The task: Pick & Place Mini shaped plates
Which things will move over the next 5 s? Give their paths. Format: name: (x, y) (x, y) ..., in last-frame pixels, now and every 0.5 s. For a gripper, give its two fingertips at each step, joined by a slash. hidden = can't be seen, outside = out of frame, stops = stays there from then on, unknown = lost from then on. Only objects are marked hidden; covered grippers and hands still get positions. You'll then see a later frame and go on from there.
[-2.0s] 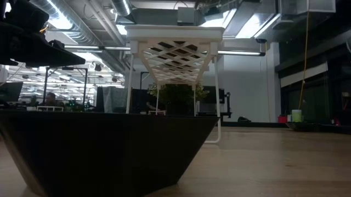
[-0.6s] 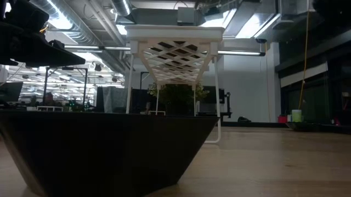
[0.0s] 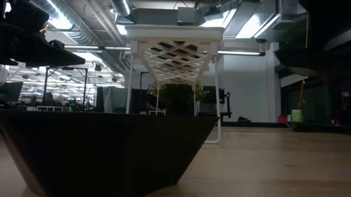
black oval plate: (310, 63) (265, 53) (223, 42) (200, 32) (177, 22) hidden hidden hidden hidden hidden hidden
robot's right gripper: (308, 50)/(308, 50) (262, 44)/(262, 44) (225, 35)/(225, 35) (202, 29)/(202, 29) (188, 26)/(188, 26) (190, 39)/(189, 39) (191, 41)/(188, 38) (208, 41)/(203, 37) (249, 44)/(248, 42) (256, 62)/(255, 61) (278, 71)/(260, 76)

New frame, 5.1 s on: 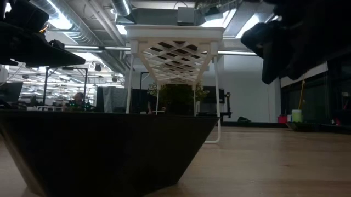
black hexagonal plate: (105, 152) (105, 152) (105, 152) (105, 152) (105, 152) (105, 152) (101, 152) (92, 47) hidden hidden (158, 1)
robot's right gripper: (282, 72)/(259, 76) (257, 78)/(225, 69) (246, 72)/(206, 56) (218, 53)/(173, 35) (194, 102)/(148, 69) (183, 117)/(159, 96) (171, 107)/(168, 105) (156, 36)/(155, 35) outside outside (177, 1)/(177, 1)

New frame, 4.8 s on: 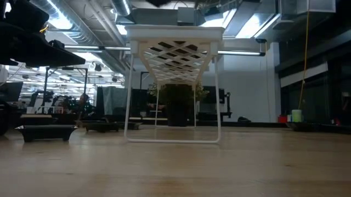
robot's right gripper: outside (183, 20)/(183, 20) (187, 38)/(187, 38) (189, 50)/(189, 50) (189, 53)/(189, 53) (189, 54)/(188, 52) (202, 51)/(201, 49) (228, 65)/(228, 64) (238, 68)/(239, 68) (257, 70)/(260, 68) (270, 79)/(273, 76)

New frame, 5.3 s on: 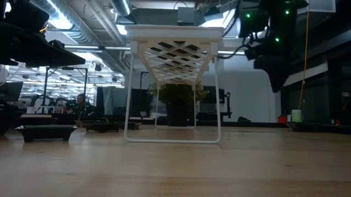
shallow black footed plate: (303, 127) (303, 127) (303, 127) (303, 127) (303, 127) (303, 127) (303, 127) (302, 126) (301, 124) (299, 122) (286, 110)
robot's right gripper: (277, 92)/(280, 90) (296, 101)/(297, 98) (317, 114)/(315, 108) (319, 117)/(317, 110) (323, 123)/(320, 115) (316, 127)/(315, 118) (304, 124)/(303, 116) (301, 131)/(300, 125) (300, 128)/(300, 127) (294, 118)/(294, 117) (283, 105)/(283, 105)

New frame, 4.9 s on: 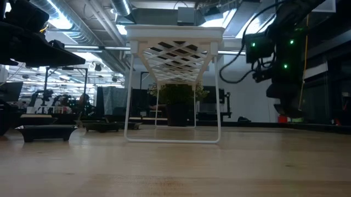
shallow black footed plate: (289, 112) (270, 97) (250, 67) (223, 44) (197, 21) (183, 20) (177, 27) (175, 29) hidden (178, 30) (175, 28)
robot's right gripper: (285, 107)/(285, 107) (266, 89)/(266, 89) (249, 58)/(249, 58) (233, 29)/(233, 29) (208, 21)/(208, 21) (198, 25)/(198, 24) (192, 34)/(191, 33) (192, 35)/(190, 32) (193, 37)/(189, 29) (186, 23)/(185, 21) (173, 9)/(173, 9)

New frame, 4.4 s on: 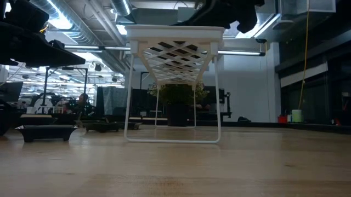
shallow black footed plate: (178, 30) (176, 29) (173, 27) (171, 26) (171, 26) (171, 26) (171, 26) (174, 26) (177, 26) (179, 28) (177, 26)
robot's right gripper: (187, 25)/(185, 22) (175, 10)/(175, 10) (162, 6)/(163, 6) outside (187, 14)/(186, 14) (188, 25)/(186, 23) (182, 28)/(181, 27) (182, 28)/(181, 28) (184, 27)/(184, 27) (187, 26)/(187, 26) (182, 28)/(182, 28)

